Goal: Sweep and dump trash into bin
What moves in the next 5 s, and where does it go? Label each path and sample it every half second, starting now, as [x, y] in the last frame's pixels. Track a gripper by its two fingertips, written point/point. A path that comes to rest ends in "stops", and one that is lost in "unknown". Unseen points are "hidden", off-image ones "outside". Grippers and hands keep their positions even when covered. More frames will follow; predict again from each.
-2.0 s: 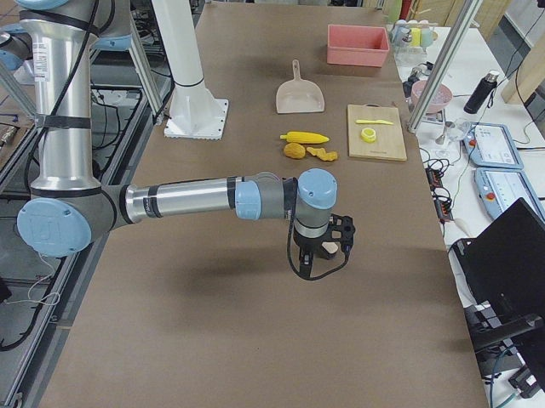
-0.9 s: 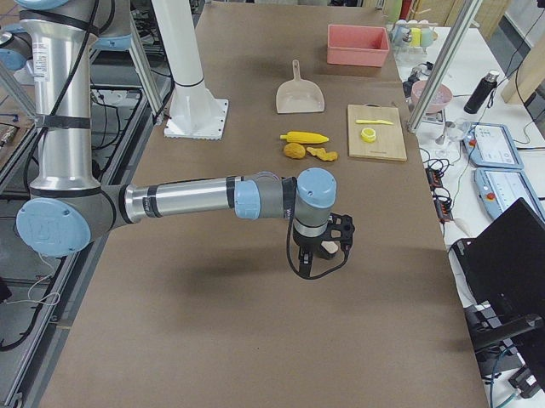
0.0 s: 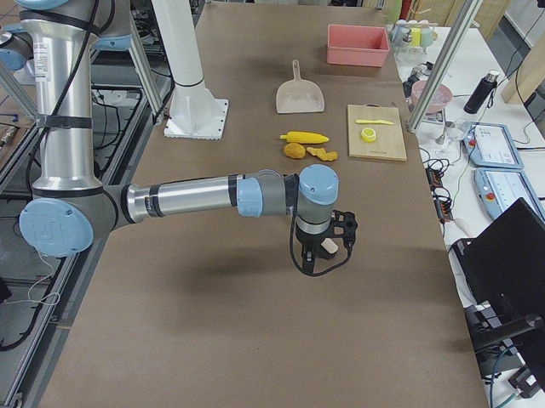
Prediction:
robot's left gripper: outside/[315, 2] outside/[315, 2] outside/[317, 0] outside [339, 1]/[330, 8] [342, 15]/[330, 22] [340, 34]/[325, 41] [328, 49]/[313, 54] [314, 64]/[298, 67] stops

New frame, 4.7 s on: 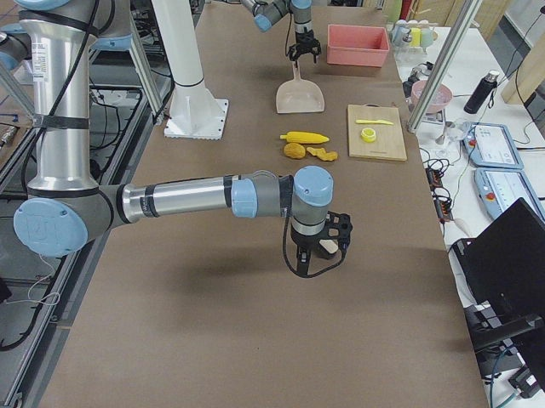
robot's left gripper: [314, 66]/[297, 70] [310, 70]/[293, 74] [307, 75]/[291, 78] [302, 77]/[295, 79] [302, 75]/[296, 76] stops
robot's right gripper: [304, 241]/[302, 270] [304, 241]/[302, 270] [304, 241]/[302, 270] [305, 233]/[303, 262] [302, 226]/[301, 255] [309, 207]/[312, 235] [312, 197]/[309, 225] [317, 179]/[310, 202] [316, 183]/[307, 202] [314, 197]/[301, 212] [310, 197]/[295, 211]

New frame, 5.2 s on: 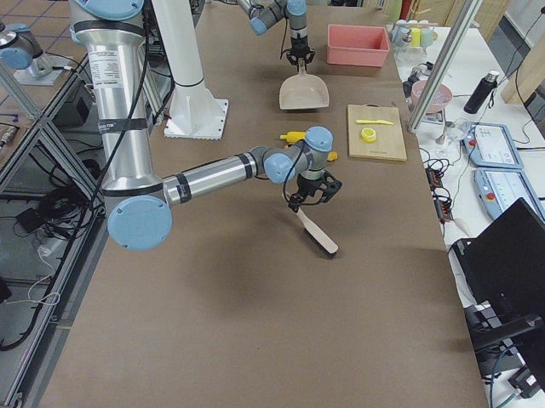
beige hand brush with black bristles: [313, 229] [313, 229] [315, 221] [317, 212] [319, 202] [321, 190] [322, 183] [321, 178] [319, 174] [316, 168] [311, 165]
beige dustpan: [304, 88] [304, 88] [305, 88] [305, 88] [306, 88] [307, 92] [310, 96] [309, 101] [307, 107] [307, 112] [307, 114]
robot's left gripper: [305, 73]/[299, 74] [305, 73]/[299, 74] [305, 73]/[299, 74] [307, 73]/[300, 73] [308, 73]/[301, 73] [309, 73]/[302, 74] [312, 76]/[305, 77] [310, 84]/[304, 85] [310, 89]/[303, 90] [310, 95]/[303, 96] [310, 95]/[304, 96]
robot's right gripper: [310, 197]/[296, 211] [309, 205]/[295, 218] [305, 211]/[292, 223] [298, 208]/[293, 211] [298, 187]/[294, 192] [296, 173]/[293, 179] [296, 170]/[294, 175] [297, 164]/[294, 170] [294, 162]/[291, 168] [292, 159]/[290, 165] [284, 153]/[282, 159]

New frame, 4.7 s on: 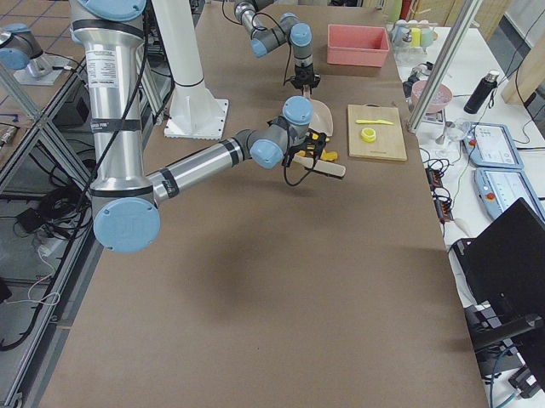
beige hand brush with black bristles: [315, 166] [307, 164] [299, 162] [292, 161] [288, 163] [289, 166] [292, 168] [294, 165] [295, 161] [296, 158] [296, 156]
robot's right gripper: [290, 156]/[288, 162] [279, 152]/[278, 158] [266, 160]/[265, 166] [271, 156]/[270, 161] [267, 159]/[268, 163] [266, 163]/[266, 167] [270, 166]/[271, 170] [280, 164]/[281, 169] [277, 160]/[277, 164] [275, 156]/[276, 161] [276, 153]/[276, 157]

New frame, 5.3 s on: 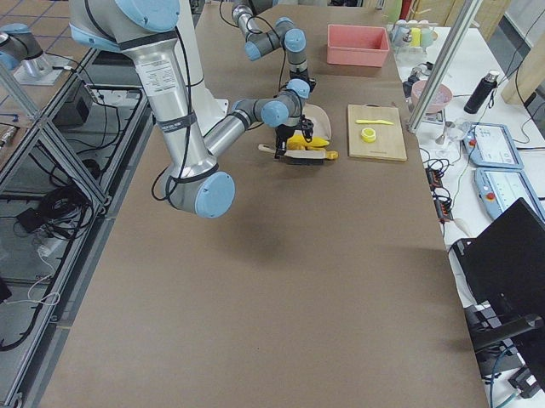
beige hand brush with black bristles: [296, 156] [295, 149] [295, 142] [296, 139] [315, 152] [330, 163] [320, 162] [311, 161] [308, 158] [304, 154] [298, 151]
yellow toy corn cob: [306, 140] [306, 137] [306, 134] [306, 131] [305, 132] [304, 132] [304, 130] stops
brown toy potato: [295, 148] [292, 146] [290, 144] [288, 143] [286, 148] stops
robot's right gripper: [276, 154]/[276, 158] [276, 149]/[276, 153] [274, 140]/[274, 145] [275, 134]/[275, 139] [293, 129]/[292, 134] [311, 165]/[311, 170] [309, 171]/[310, 176] [290, 165]/[291, 169] [282, 151]/[283, 155] [283, 147]/[284, 151] [277, 153]/[276, 157]

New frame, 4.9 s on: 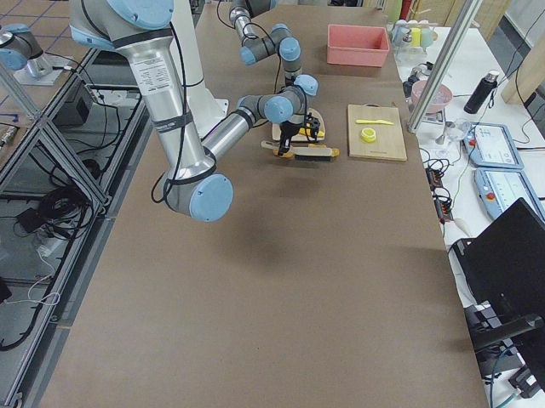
beige hand brush with black bristles: [301, 151] [288, 151] [275, 151] [263, 150] [266, 148] [269, 146] [272, 143] [275, 136] [279, 132] [285, 130] [298, 149]
brown toy potato: [284, 151] [284, 150] [284, 150] [285, 148] [286, 146] [287, 144] [288, 143] hidden hidden [287, 124] hidden
robot's right gripper: [280, 150]/[280, 154] [264, 153]/[262, 158] [244, 146]/[243, 150] [244, 145]/[243, 149] [249, 143]/[248, 147] [251, 142]/[250, 146] [252, 139]/[251, 143] [256, 131]/[254, 135] [258, 126]/[257, 130] [265, 127]/[264, 132] [276, 152]/[277, 156]

